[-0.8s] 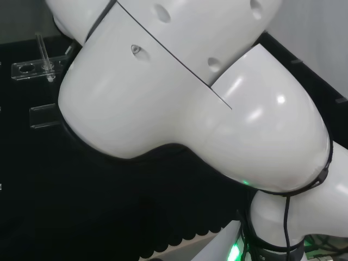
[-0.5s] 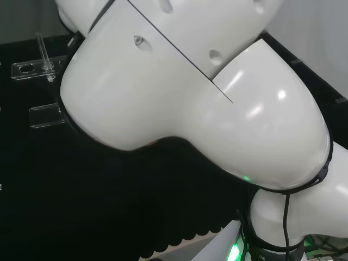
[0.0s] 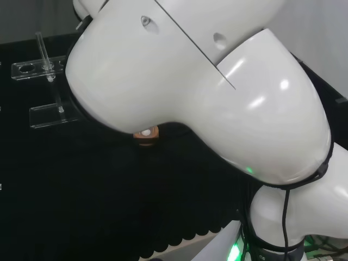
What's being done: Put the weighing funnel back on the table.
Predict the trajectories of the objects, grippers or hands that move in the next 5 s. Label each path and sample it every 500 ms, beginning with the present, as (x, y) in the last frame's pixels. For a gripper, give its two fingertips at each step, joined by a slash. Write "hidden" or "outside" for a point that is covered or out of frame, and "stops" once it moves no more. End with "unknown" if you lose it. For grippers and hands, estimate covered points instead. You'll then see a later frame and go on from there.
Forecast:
glass weighing funnel: hidden hidden hidden (184, 62) (184, 67) (184, 76) (184, 85) (185, 91) (186, 97) (187, 102) (186, 102)
robot gripper: outside outside outside (188, 72)/(190, 59) (187, 76)/(190, 63) (187, 84)/(190, 71) (186, 92)/(189, 79) (186, 98)/(189, 85) (187, 104)/(190, 91) (187, 109)/(191, 96) (187, 109)/(190, 96)

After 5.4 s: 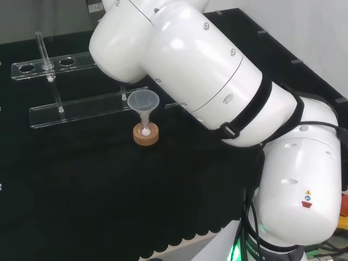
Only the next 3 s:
robot gripper: (186, 110)/(190, 97) (186, 110)/(190, 98) (188, 109)/(192, 97) (192, 107)/(196, 95) (208, 101)/(212, 89) (227, 94)/(232, 83) (237, 90)/(243, 80)

